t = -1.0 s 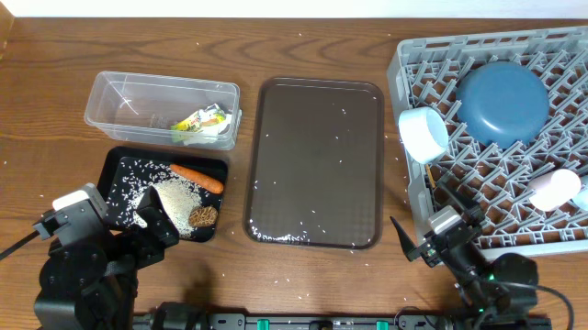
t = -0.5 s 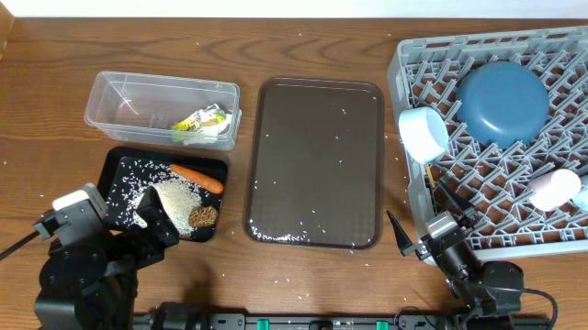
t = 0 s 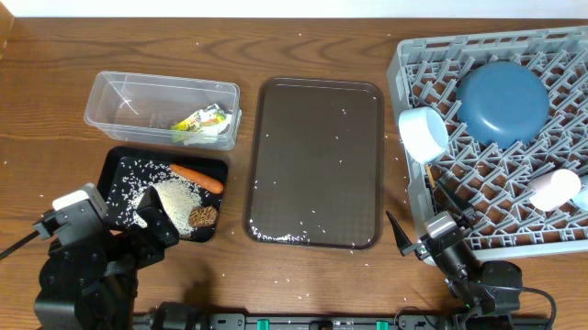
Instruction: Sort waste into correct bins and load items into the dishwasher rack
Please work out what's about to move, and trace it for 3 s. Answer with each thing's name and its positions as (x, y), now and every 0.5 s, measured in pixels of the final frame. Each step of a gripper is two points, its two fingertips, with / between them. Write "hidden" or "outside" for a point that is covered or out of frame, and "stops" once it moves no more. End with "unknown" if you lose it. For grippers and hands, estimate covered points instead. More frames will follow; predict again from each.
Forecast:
robot's left gripper: (97, 216)/(152, 190) (97, 216)/(153, 191) (118, 177)/(177, 170) (156, 186)/(208, 188) (174, 187)/(220, 188) stops

